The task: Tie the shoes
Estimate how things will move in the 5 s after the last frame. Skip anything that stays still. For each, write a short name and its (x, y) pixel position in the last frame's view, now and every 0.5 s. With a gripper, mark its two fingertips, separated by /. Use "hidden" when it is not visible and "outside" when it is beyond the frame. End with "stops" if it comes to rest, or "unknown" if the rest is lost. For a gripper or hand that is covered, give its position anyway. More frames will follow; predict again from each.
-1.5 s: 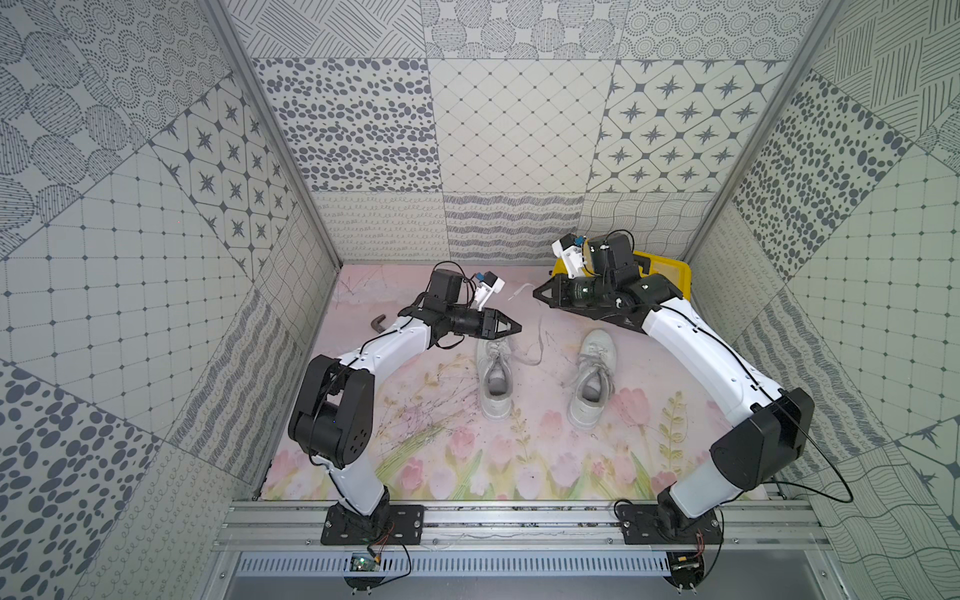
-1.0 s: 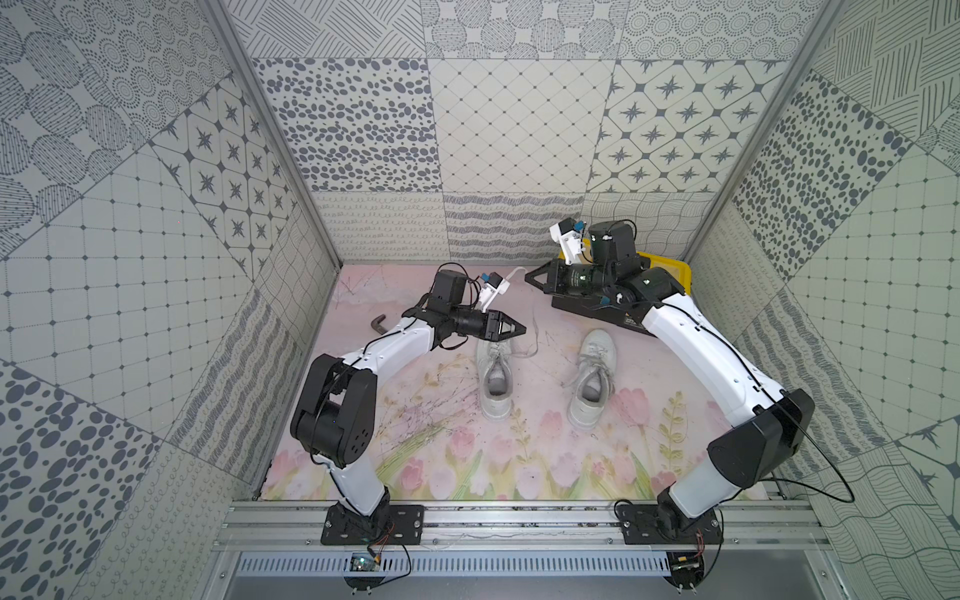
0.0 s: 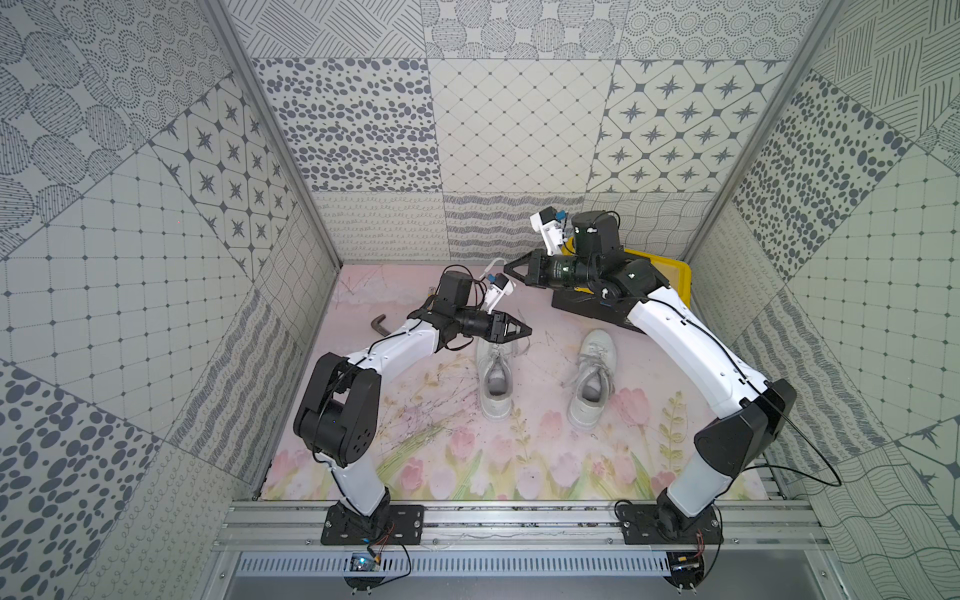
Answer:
robot's right gripper: (504, 269)/(504, 269) (503, 269)/(503, 269) (547, 271)/(547, 271) (519, 288)/(519, 288) (536, 299)/(551, 301) (508, 341)/(518, 337) (507, 350)/(517, 345) (506, 348)/(506, 347) (531, 332)/(532, 332) (514, 321)/(514, 321) (512, 325)/(512, 325)

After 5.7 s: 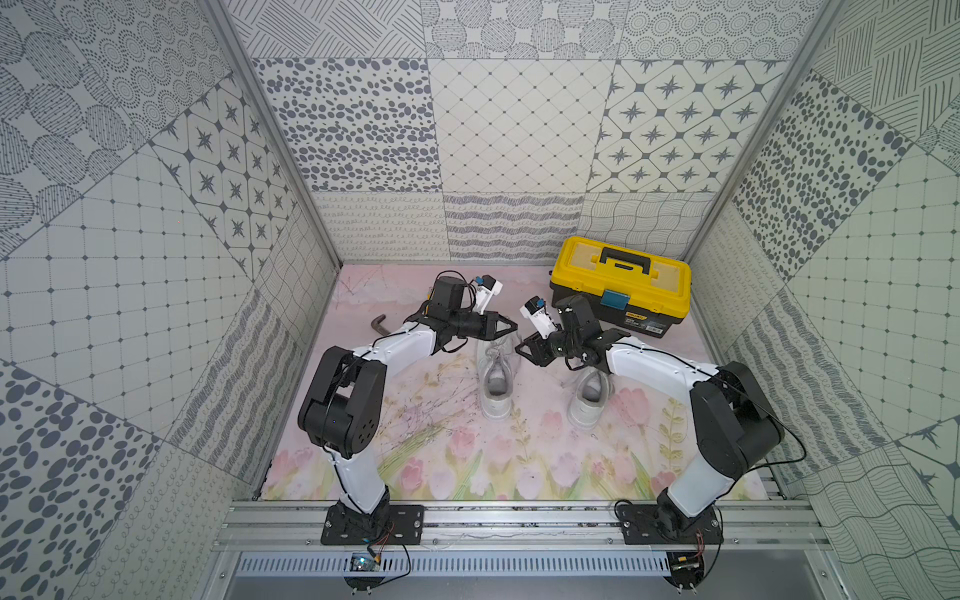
robot's left gripper: (517, 327)/(517, 328) (505, 329)/(506, 329) (500, 327)/(501, 327) (499, 326)/(499, 326) (499, 327)/(499, 327) (508, 336)/(520, 339) (496, 346)/(510, 351) (484, 329)/(499, 331) (489, 338)/(503, 337) (495, 338)/(497, 338) (492, 328)/(493, 328)
robot's right gripper: (515, 350)/(524, 344) (525, 353)/(535, 346) (515, 360)/(524, 355) (511, 358)/(515, 355) (523, 354)/(523, 354) (556, 349)/(556, 349) stops

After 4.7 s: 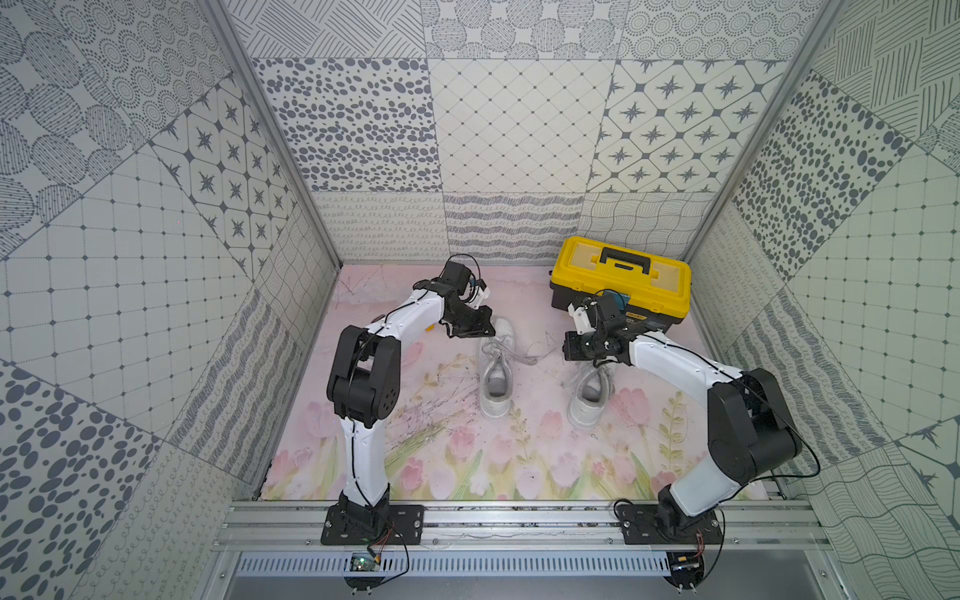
robot's left gripper: (495, 334)/(495, 334) (492, 331)/(492, 331) (490, 336)/(495, 335) (488, 332)/(491, 331) (471, 325)/(472, 325) (420, 347)/(420, 347) (380, 345)/(380, 345) (390, 322)/(391, 322) (418, 287)/(419, 287) (423, 282)/(424, 282) (425, 282)/(425, 282)
robot's right gripper: (563, 349)/(563, 349) (563, 349)/(564, 349) (563, 349)/(563, 349) (566, 350)/(566, 350) (586, 334)/(586, 334) (629, 334)/(630, 334) (635, 341)/(635, 341) (601, 317)/(602, 317) (561, 330)/(569, 329) (506, 336)/(521, 324) (475, 351)/(486, 339)

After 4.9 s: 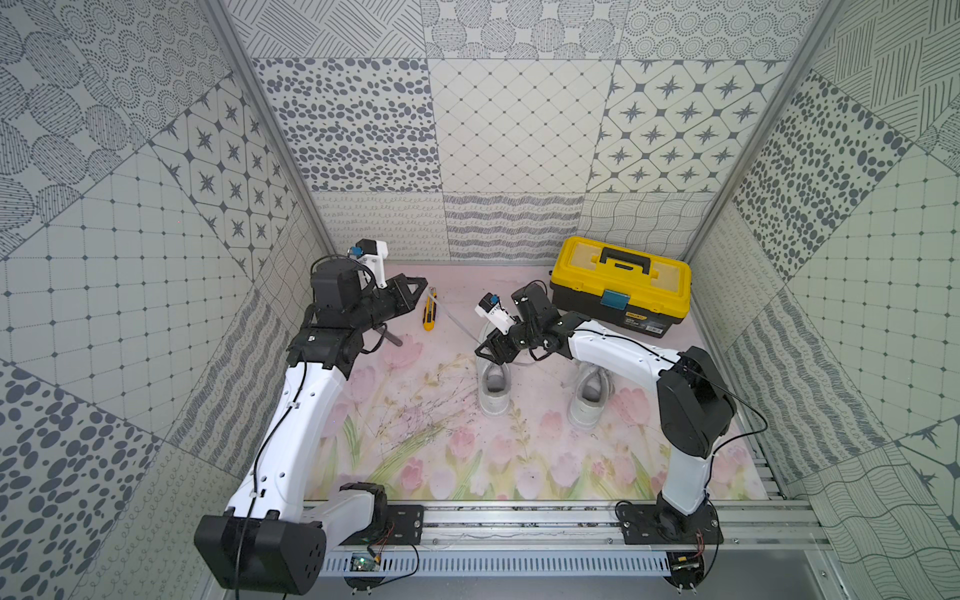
robot's left gripper: (425, 282)/(425, 282) (423, 284)/(423, 283) (432, 364)/(433, 364) (435, 404)/(450, 399) (460, 359)/(474, 356) (489, 339)/(500, 335) stops
robot's right gripper: (475, 353)/(487, 340) (481, 342)/(481, 341) (496, 344)/(496, 344) (497, 345)/(497, 344) (498, 345)/(498, 345) (497, 345)/(498, 345) (498, 347)/(498, 347) (504, 344)/(509, 340) (547, 336)/(566, 335) (546, 344)/(562, 345) (539, 326)/(540, 326)

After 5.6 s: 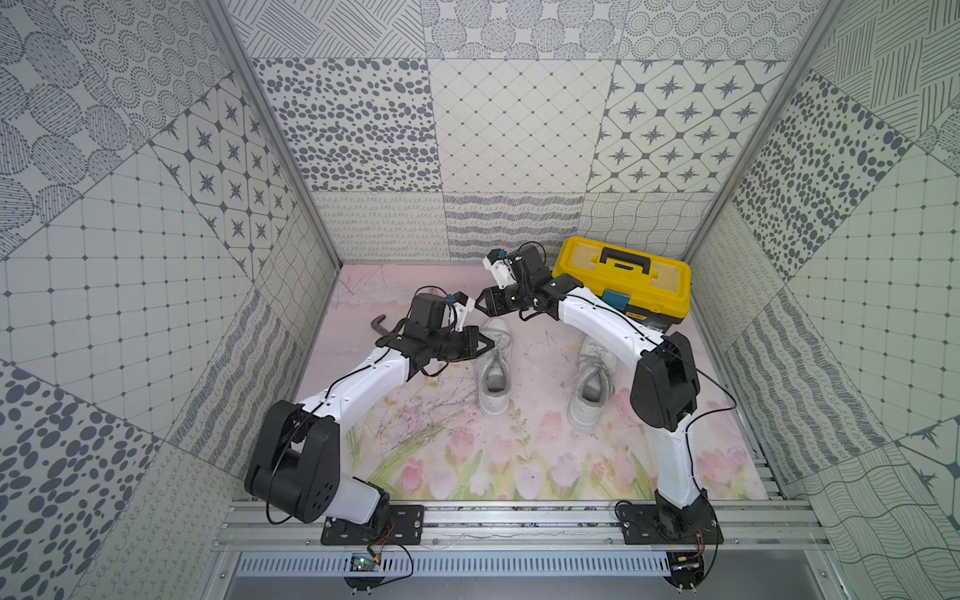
robot's left gripper: (493, 345)/(493, 345) (495, 339)/(495, 339) (497, 335)/(497, 335) (495, 333)/(498, 332) (464, 320)/(480, 316) (449, 317)/(467, 316) (448, 322)/(452, 322) (442, 320)/(442, 320) (438, 333)/(439, 333) (484, 355)/(485, 356) (553, 380)/(554, 380)
robot's right gripper: (477, 304)/(489, 300) (518, 337)/(529, 331) (489, 350)/(498, 340) (492, 343)/(492, 343) (493, 343)/(493, 343) (493, 344)/(493, 344) (492, 345)/(492, 345) (494, 342)/(494, 342) (497, 343)/(498, 343) (498, 340)/(499, 339) (502, 335)/(503, 335)

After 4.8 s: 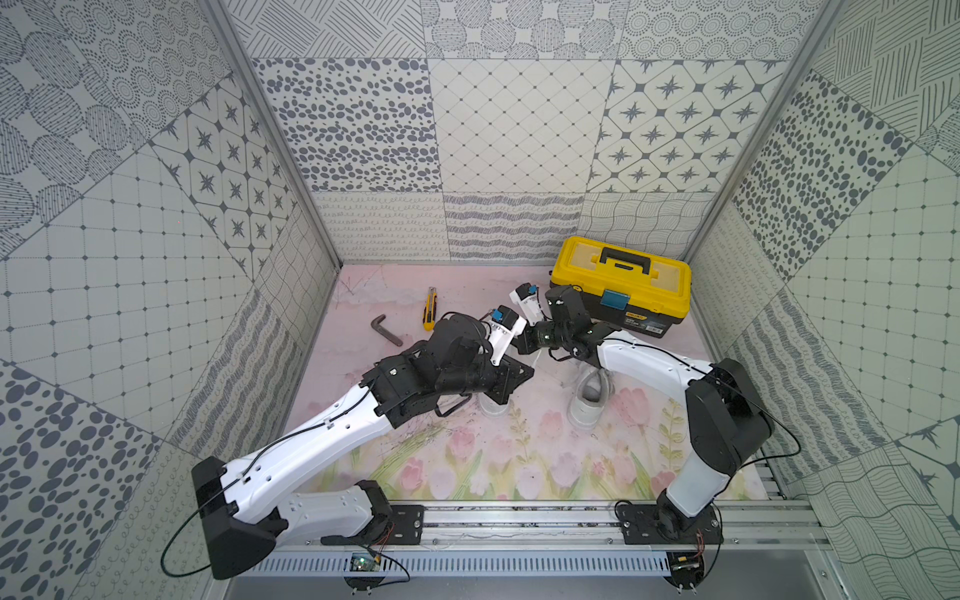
robot's left gripper: (531, 371)/(532, 371) (566, 386)/(571, 390) (548, 368)/(560, 378) (475, 348)/(490, 352) (485, 346)/(499, 351) (501, 340)/(509, 345) (506, 345)/(506, 346) (500, 348)/(501, 348) (499, 347)/(499, 348) stops
robot's right gripper: (501, 336)/(501, 336) (503, 336)/(503, 336) (503, 336)/(503, 336) (503, 337)/(503, 337) (503, 338)/(503, 338) (502, 335)/(503, 334) (514, 337)/(522, 335) (522, 382)/(534, 376) (511, 383)/(522, 377) (523, 374)/(524, 374) (541, 368)/(541, 368)

